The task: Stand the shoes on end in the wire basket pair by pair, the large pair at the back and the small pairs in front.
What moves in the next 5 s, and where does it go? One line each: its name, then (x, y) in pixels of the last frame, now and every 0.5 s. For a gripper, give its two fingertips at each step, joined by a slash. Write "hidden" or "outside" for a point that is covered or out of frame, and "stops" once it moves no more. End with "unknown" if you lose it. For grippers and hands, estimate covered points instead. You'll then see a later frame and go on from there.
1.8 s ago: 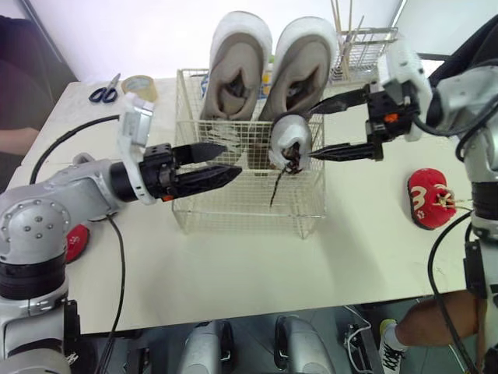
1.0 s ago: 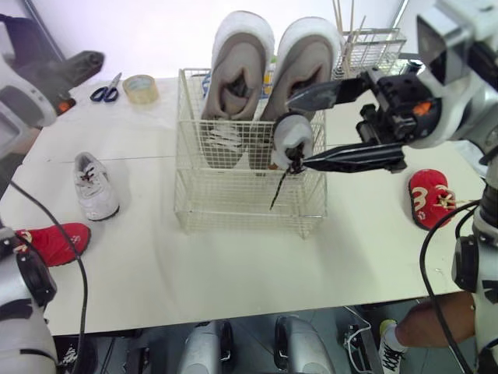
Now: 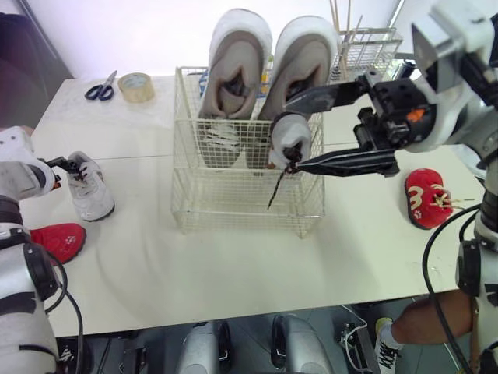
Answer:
small white sneaker: (94, 188) (105, 128) (116, 69) (145, 47) (179, 62) (195, 86) (210, 115) (225, 138) (228, 145) (225, 146) (223, 146)
left gripper: (76, 163)/(80, 169) (83, 97)/(88, 102) (89, 30)/(95, 34) (114, 2)/(121, 3) (152, 16)/(161, 18) (171, 47)/(180, 49) (188, 89)/(198, 91) (207, 119)/(219, 133) (202, 128)/(222, 151) (182, 130)/(215, 157) (179, 134)/(211, 164)
right gripper: (282, 107)/(294, 166) (287, 99)/(295, 157) (293, 92)/(297, 147) (299, 88)/(300, 140) (310, 119)/(309, 166) (321, 143)/(319, 189) (325, 140)/(322, 186) (326, 135)/(321, 182) (326, 135)/(321, 182) (325, 136)/(321, 182) (352, 137)/(341, 176)

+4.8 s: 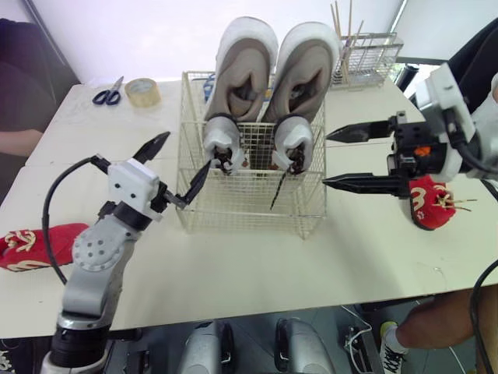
small red shoe: (430, 199) (430, 199) (430, 199) (430, 199) (430, 199) (424, 191) (447, 122) (392, 90) (306, 122) (280, 155) (276, 157)
left gripper: (170, 132)/(211, 160) (192, 136)/(212, 171) (214, 143)/(215, 182) (233, 155)/(230, 194) (236, 154)/(238, 191) (235, 152)/(240, 189) (239, 137)/(242, 170) (233, 118)/(227, 140) (221, 115)/(216, 132) (221, 137)/(228, 156) (227, 155)/(237, 169)
right gripper: (325, 137)/(321, 182) (392, 138)/(370, 168) (449, 148)/(412, 166) (469, 199)/(430, 212) (447, 195)/(415, 207) (435, 193)/(415, 203) (428, 128)/(411, 137) (379, 103)/(366, 117) (324, 127)/(318, 151) (314, 135)/(309, 167) (317, 125)/(321, 171)

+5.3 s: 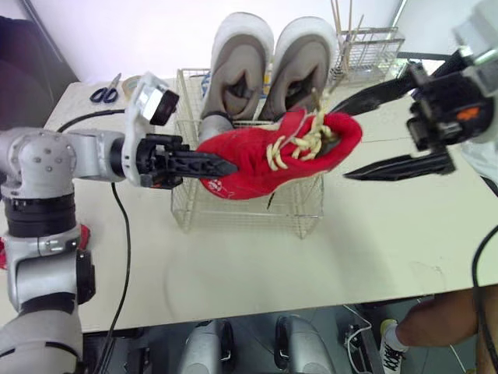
small red shoe: (275, 154) (289, 67) (300, 55) (303, 66) (307, 85) (304, 133) (297, 180) (289, 190) (283, 187) stops
left gripper: (229, 158)/(239, 169) (243, 102)/(254, 108) (255, 93)/(266, 95) (254, 105)/(264, 108) (230, 130)/(239, 140) (210, 131)/(220, 144) (204, 124)/(215, 138) (206, 125)/(217, 140) (199, 130)/(210, 144) (137, 131)/(154, 141) outside
right gripper: (327, 114)/(342, 175) (373, 95)/(363, 88) (326, 68)/(330, 36) (320, 39)/(319, 21) (318, 60)/(316, 62) (311, 113)/(310, 130) (298, 162)/(302, 185) (288, 173)/(294, 211) (308, 159)/(312, 206) (300, 119)/(318, 178) (267, 106)/(293, 171)

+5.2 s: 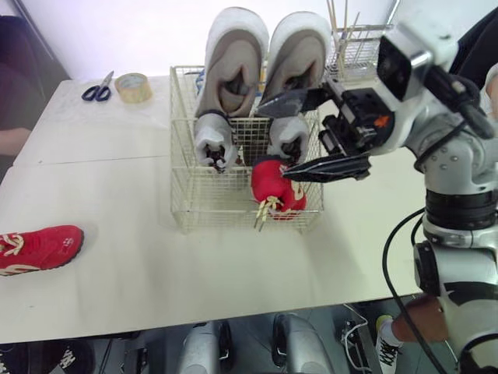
small red shoe: (40, 247) (40, 247) (37, 245) (37, 243) (35, 239) (33, 235) (35, 231) (52, 175) (78, 86) (164, 71) (183, 110)
left gripper: outside outside outside outside (0, 217)/(12, 225) outside (6, 204)/(17, 206) (18, 148)/(30, 151) (39, 54)/(50, 59) (134, 27)/(143, 34) (160, 66)/(171, 72)
right gripper: (254, 111)/(281, 175) (237, 121)/(266, 182) (237, 124)/(265, 185) (244, 118)/(266, 177) (251, 115)/(267, 172) (253, 115)/(270, 171) (254, 111)/(269, 168) (262, 103)/(273, 159) (277, 91)/(281, 146) (300, 84)/(298, 135) (303, 84)/(300, 135)

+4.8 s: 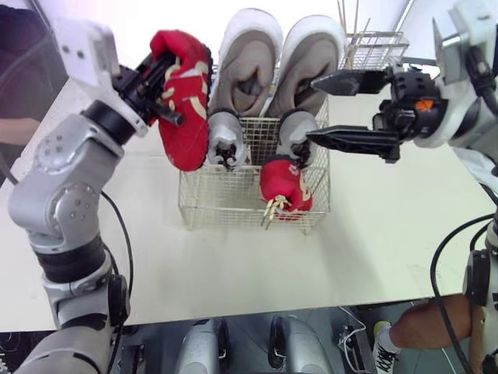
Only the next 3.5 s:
small white sneaker: (220, 145) (220, 145) (220, 145) (225, 148) (231, 151) (227, 153) (223, 155) (220, 156)
small red shoe: (184, 99) (183, 127) (194, 139) (212, 162) (227, 185) (216, 186) (206, 186) (197, 187)
left gripper: (161, 51)/(171, 58) (160, 89)/(171, 93) (172, 106)/(184, 117) (194, 133)/(204, 150) (211, 162)/(220, 184) (185, 168)/(204, 194) (158, 174)/(188, 204) (137, 178)/(176, 213)
right gripper: (310, 84)/(305, 135) (294, 83)/(292, 136) (297, 84)/(298, 135) (298, 87)/(300, 136) (298, 92)/(300, 139) (299, 99)/(298, 144) (300, 106)/(296, 150) (301, 111)/(295, 154)

